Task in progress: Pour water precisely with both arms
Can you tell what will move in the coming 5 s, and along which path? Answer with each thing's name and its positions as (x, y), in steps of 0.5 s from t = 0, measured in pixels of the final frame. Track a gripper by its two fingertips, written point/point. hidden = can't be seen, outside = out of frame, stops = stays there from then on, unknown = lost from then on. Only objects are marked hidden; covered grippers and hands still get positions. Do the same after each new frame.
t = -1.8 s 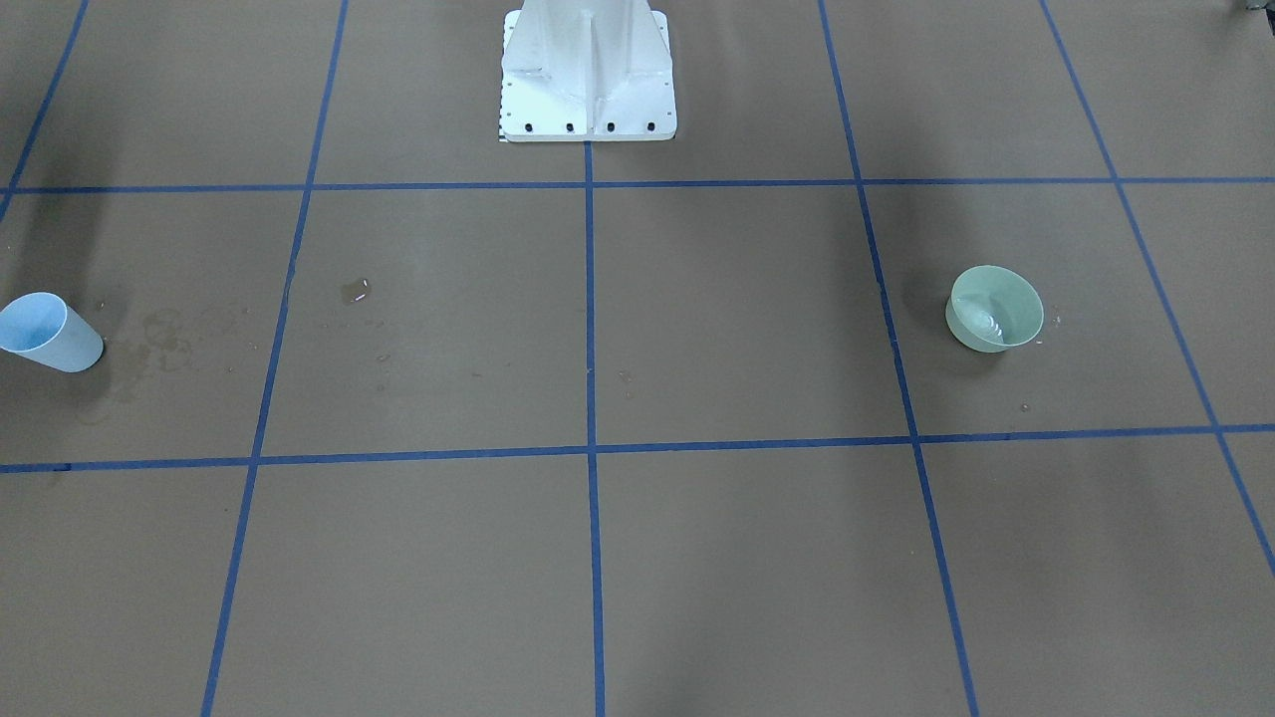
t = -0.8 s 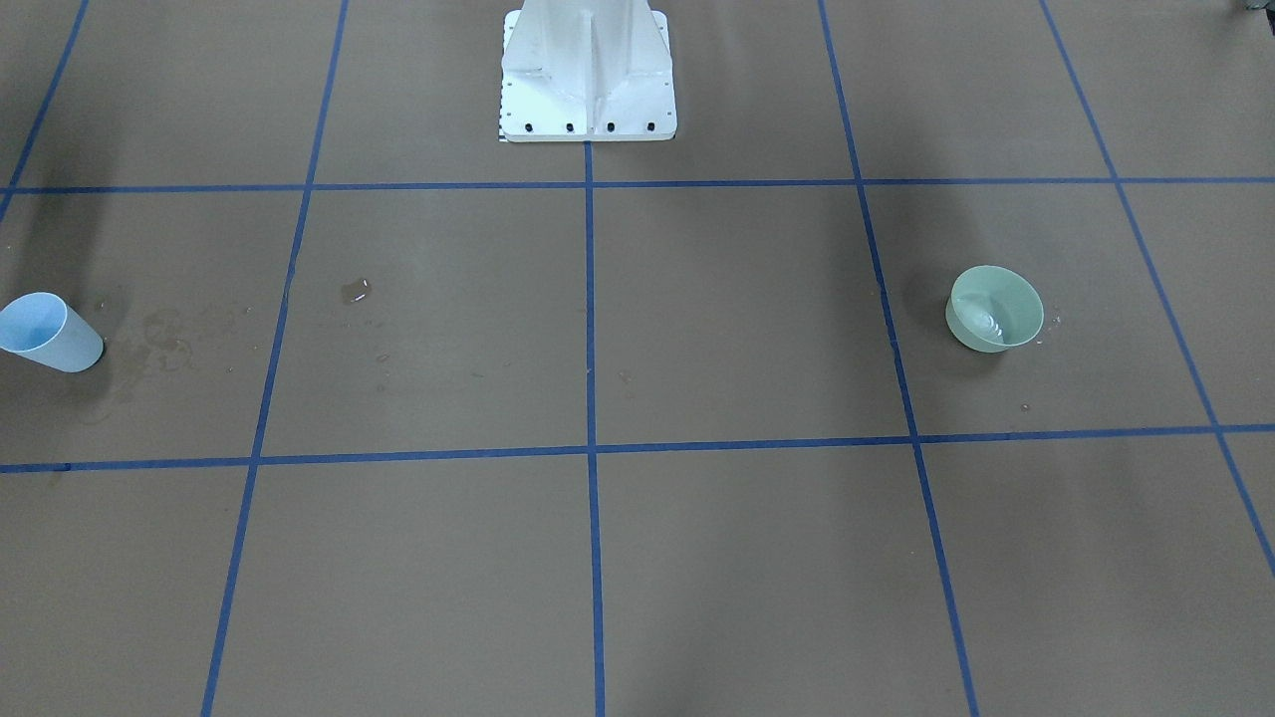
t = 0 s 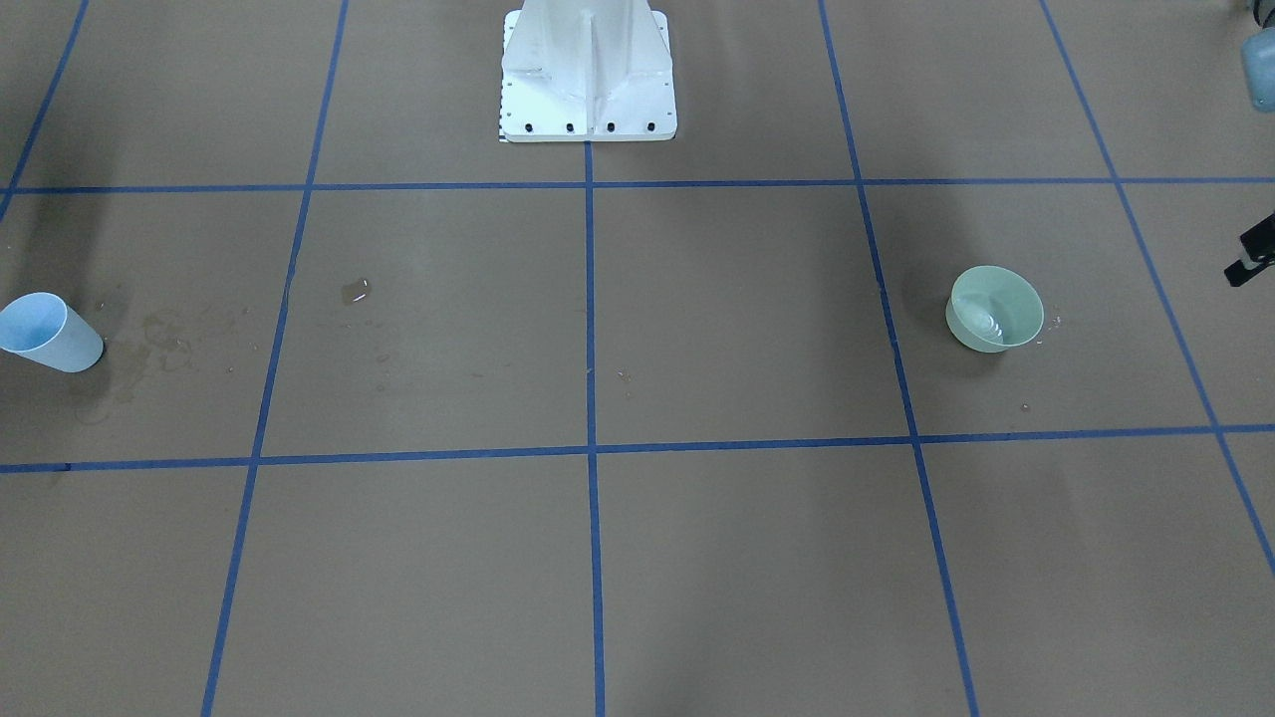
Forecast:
pale green bowl: (994, 309) (994, 309) (994, 309) (994, 309) (994, 309) (960, 323) (925, 337) (847, 346) (641, 336) (591, 345) (587, 347)
robot's left gripper: outside/(1230, 281) (1161, 311)/(1104, 312) (1089, 309)/(1033, 311) (1056, 302)/(1002, 303) (1045, 305)/(1008, 307) (1020, 307)/(1018, 307) (1004, 308)/(1002, 308) (884, 338)/(882, 338) (678, 321)/(676, 321) (627, 328)/(626, 329) (630, 333)/(628, 334)

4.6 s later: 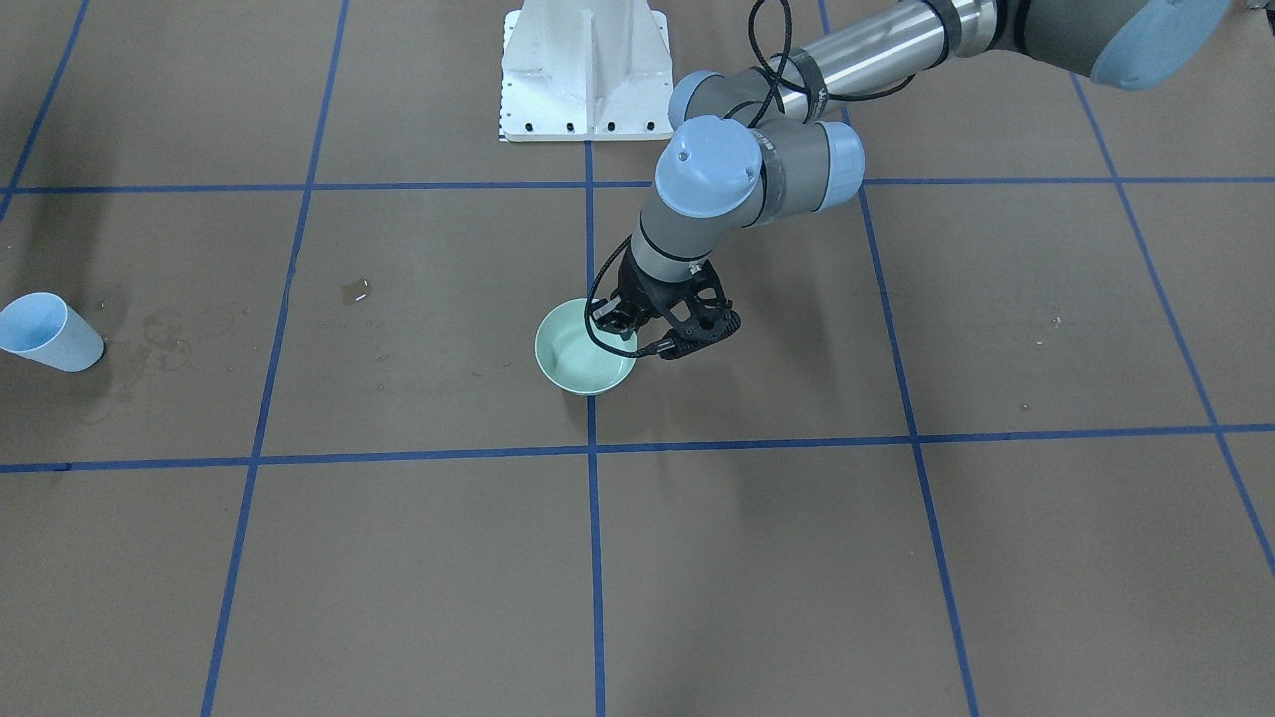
robot's left gripper: (627, 330)/(626, 331) (630, 332)/(628, 333) (644, 316)/(603, 331) (672, 306)/(607, 328) (714, 293)/(647, 320) (774, 301)/(712, 334) (803, 309)/(745, 343) (802, 308)/(743, 342) (794, 306)/(736, 339) stops
robot's right gripper: outside outside outside outside outside outside outside outside (43, 258)/outside (66, 273)/outside (76, 286)/(6, 265)

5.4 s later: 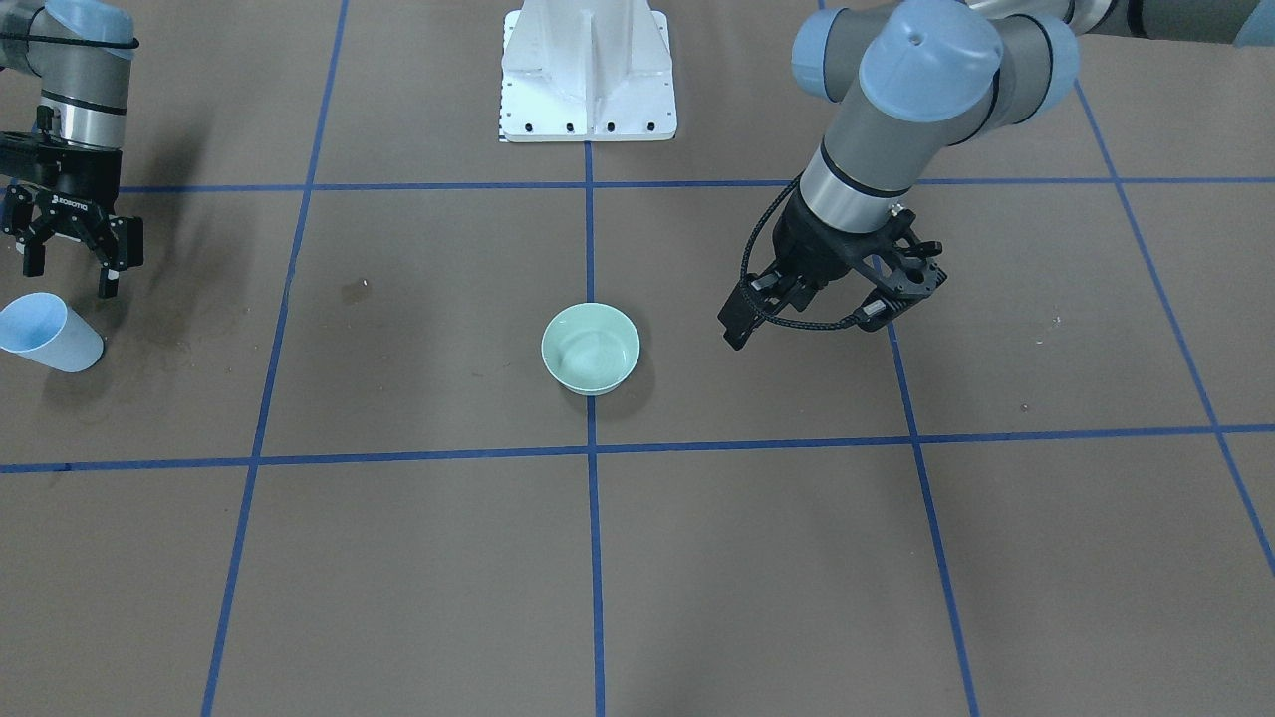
robot's right gripper: (104, 297)/(35, 279) (117, 305)/(47, 288) (113, 314)/(43, 296) (105, 320)/(34, 301) (101, 337)/(30, 317) (93, 342)/(20, 321) (89, 345)/(16, 323) (96, 354)/(23, 333) (90, 357)/(17, 335) (83, 360)/(13, 338) (71, 365)/(15, 348)

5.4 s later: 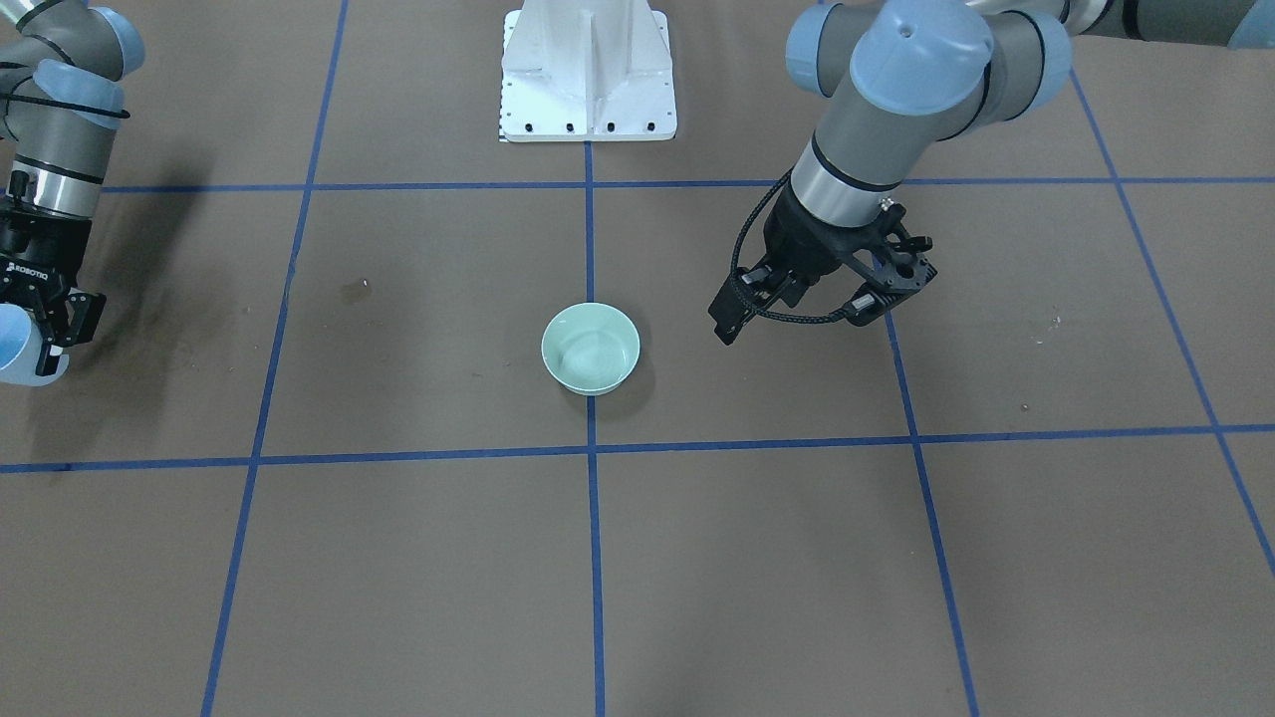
light blue cup: (16, 347) (98, 354) (181, 361) (264, 368) (358, 345) (452, 322) (508, 309) (537, 303) (547, 297) (550, 292) (552, 287)
robot's left gripper: (785, 302)/(726, 335) (788, 304)/(727, 334) (792, 306)/(730, 335) (808, 313)/(742, 338) (872, 333)/(801, 350) (970, 327)/(896, 332) (981, 324)/(907, 328) (985, 325)/(911, 329) stops
robot's right gripper: (45, 373)/outside (42, 386)/outside (159, 404)/(80, 417) (325, 350)/(267, 386) (446, 311)/(400, 355) (505, 292)/(464, 335) (538, 282)/(502, 323) (555, 274)/(521, 313) (556, 265)/(522, 301) stops

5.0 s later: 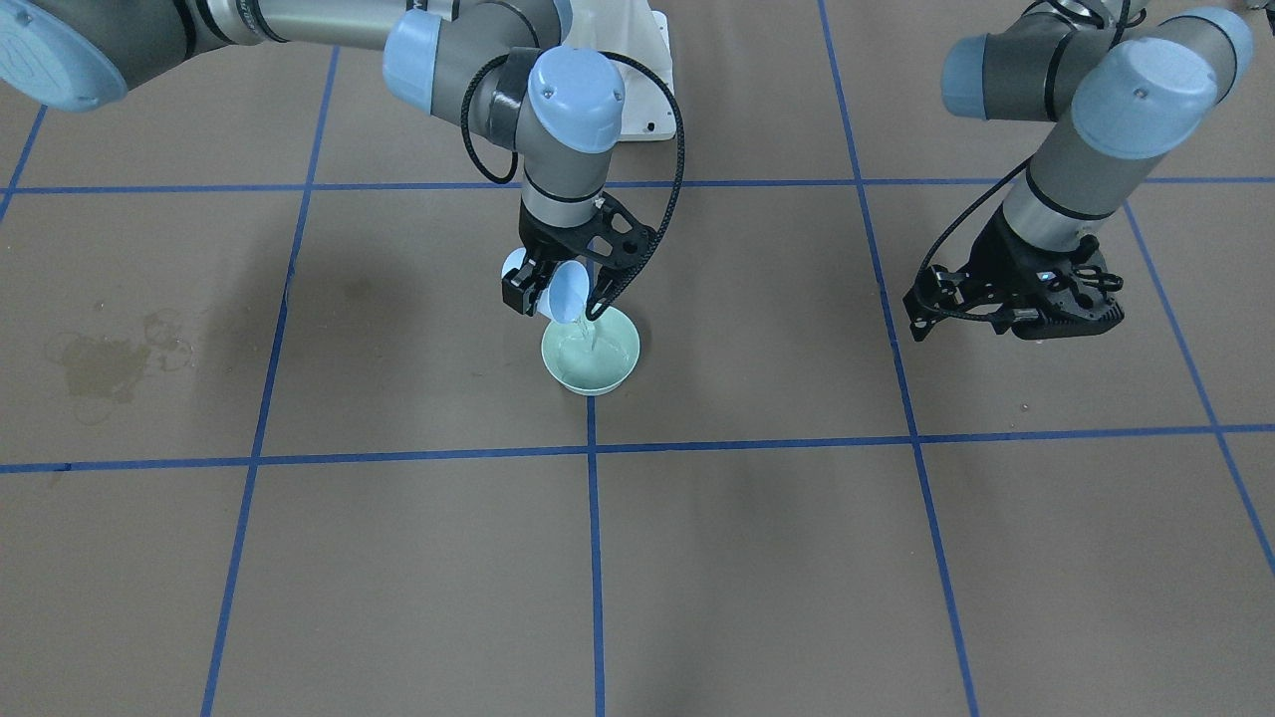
light blue cup: (552, 287) (552, 289) (549, 289) (541, 285) (532, 281) (387, 310) (237, 338) (127, 328) (17, 318) (75, 294) (94, 291)
robot's right gripper: (557, 259)/(527, 294) (554, 259)/(527, 294) (559, 264)/(532, 299) (557, 250)/(529, 286) (549, 253)/(509, 286) (449, 285)/(379, 303) (292, 342)/(219, 342) (71, 348)/(17, 333) (5, 330)/outside (105, 311)/(59, 305) (128, 314)/(78, 308)

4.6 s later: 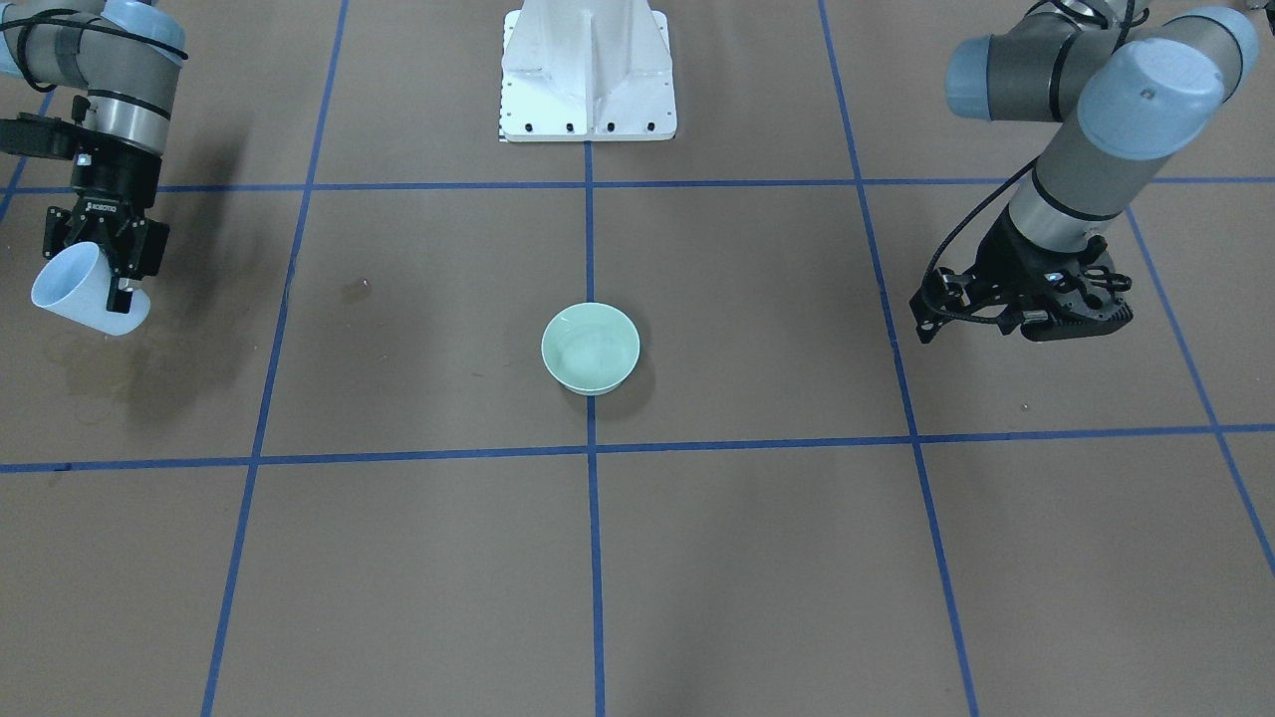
light blue cup: (90, 289) (95, 291) (100, 293) (107, 294) (120, 292) stops
robot's left gripper: (997, 329)/(923, 335) (998, 329)/(925, 336) (999, 330)/(925, 337) (1000, 330)/(926, 337) (999, 330)/(926, 337) (999, 330)/(926, 337) (999, 330)/(925, 336) (999, 329)/(925, 336) (999, 328)/(925, 334) (990, 328)/(916, 334) (886, 320)/(820, 321)
robot's right gripper: (115, 309)/(69, 303) (128, 316)/(78, 310) (131, 319)/(75, 311) (139, 319)/(83, 311) (149, 313)/(94, 307) (165, 305)/(91, 297) (158, 304)/(83, 295) (156, 297)/(81, 289) (162, 275)/(87, 269) (163, 245)/(84, 241) (126, 244)/(38, 236)

